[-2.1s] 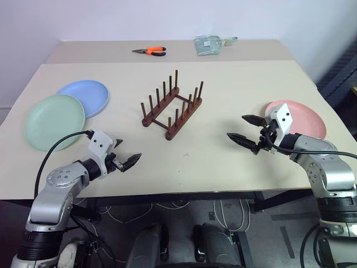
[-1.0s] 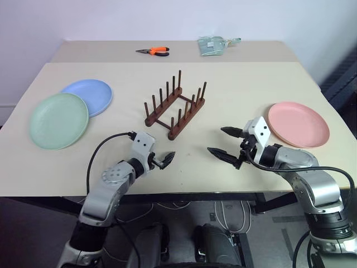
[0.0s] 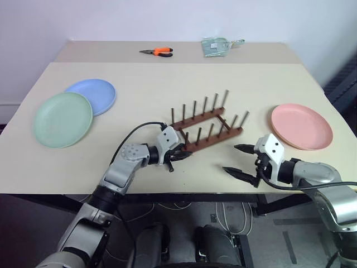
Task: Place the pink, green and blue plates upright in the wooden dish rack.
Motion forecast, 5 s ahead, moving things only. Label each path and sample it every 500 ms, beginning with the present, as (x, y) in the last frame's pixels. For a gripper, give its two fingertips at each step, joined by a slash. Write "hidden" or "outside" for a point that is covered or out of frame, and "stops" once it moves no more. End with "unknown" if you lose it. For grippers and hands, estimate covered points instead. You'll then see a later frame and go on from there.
wooden dish rack: (208, 125) (216, 136) (210, 126) (206, 115) (206, 114) (205, 113) (208, 113) (210, 113) (208, 113) (208, 113) (212, 113)
pink plate: (302, 127) (299, 125) (295, 123) (294, 123) (295, 123) (293, 106) (276, 71) (251, 70) (243, 90) (242, 91) (247, 93)
green plate: (63, 120) (61, 121) (57, 123) (58, 123) (58, 124) (57, 124) (59, 123) (61, 121) (58, 123) (57, 123) (71, 113)
blue plate: (88, 98) (85, 99) (82, 101) (83, 102) (83, 102) (81, 102) (83, 101) (85, 99) (83, 100) (82, 100) (87, 97)
left gripper: (185, 145)/(193, 153) (185, 142)/(189, 162) (180, 142)/(184, 151) (181, 136)/(186, 139) (184, 139)/(188, 143) (191, 143)/(194, 149) (184, 145)/(188, 151) (180, 143)/(184, 150) (155, 130)/(164, 137) (61, 102)/(78, 96) (60, 138)/(65, 131)
right gripper: (234, 146)/(222, 167) (243, 150)/(229, 170) (239, 144)/(232, 154) (233, 133)/(231, 135) (257, 136)/(254, 138) (280, 118)/(276, 122) (273, 79)/(268, 82) (260, 58)/(256, 60) (259, 51)/(252, 57) (259, 36)/(241, 60) (185, 126)/(181, 151)

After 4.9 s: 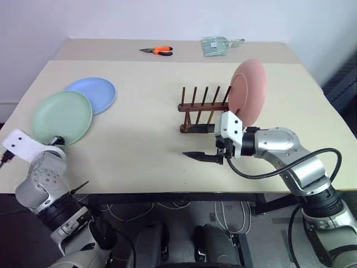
wooden dish rack: (212, 113) (212, 113) (210, 113) (210, 113) (207, 113) (205, 112) (206, 112) (206, 112) (207, 113) stops
pink plate: (247, 93) (247, 92) (244, 92) (244, 92) (241, 92) (237, 90) (241, 90) (243, 91) (250, 92) (256, 93) (259, 94)
green plate: (62, 119) (104, 90) (158, 63) (185, 66) (209, 38) (213, 63) (215, 77) (216, 83) (222, 89) (228, 95) (231, 97)
blue plate: (88, 97) (87, 97) (85, 98) (85, 98) (81, 99) (79, 100) (80, 99) (81, 99) (82, 98) (84, 97) (85, 97)
left gripper: (55, 144)/(60, 137) (82, 111)/(86, 107) (121, 79)/(125, 76) (146, 79)/(150, 77) (65, 60)/(90, 52) (148, 119)/(164, 128) (152, 126)/(168, 134) (130, 113)/(151, 117) (105, 113)/(120, 111) (79, 113)/(90, 106) (78, 110)/(82, 106)
right gripper: (185, 129)/(182, 153) (184, 114)/(178, 144) (182, 97)/(177, 130) (182, 100)/(187, 107) (201, 63)/(196, 68) (214, 56)/(210, 57) (218, 62)/(210, 64) (223, 50)/(204, 58) (202, 62)/(185, 82) (181, 75)/(167, 106) (172, 87)/(160, 122)

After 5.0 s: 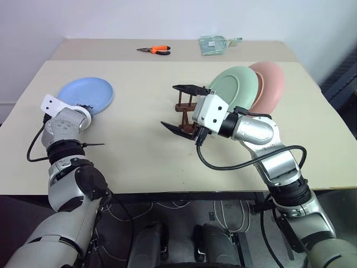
pink plate: (259, 94) (255, 93) (255, 93) (254, 93) (252, 93) (251, 92) (251, 92) (253, 92) (255, 92) (251, 92) (245, 92)
green plate: (231, 97) (228, 97) (226, 97) (225, 97) (224, 96) (223, 95) (223, 95) (225, 96) (226, 96) (220, 94) (213, 92)
blue plate: (85, 97) (141, 41) (181, 59) (186, 44) (186, 37) (181, 58) (184, 75) (187, 92) stops
left gripper: (78, 110)/(82, 106) (110, 60)/(114, 58) (146, 74)/(151, 74) (111, 67)/(124, 65) (83, 83)/(106, 80) (129, 120)/(147, 126) (143, 131)/(158, 140) (149, 135)/(163, 145) (165, 142)/(177, 155) (175, 140)/(186, 155) (173, 140)/(186, 154)
right gripper: (172, 87)/(160, 122) (180, 82)/(170, 115) (182, 91)/(182, 107) (182, 88)/(183, 91) (180, 63)/(178, 65) (180, 50)/(177, 51) (185, 56)/(182, 57) (209, 60)/(196, 64) (251, 100)/(249, 103) (239, 106)/(238, 109) (252, 87)/(250, 91)

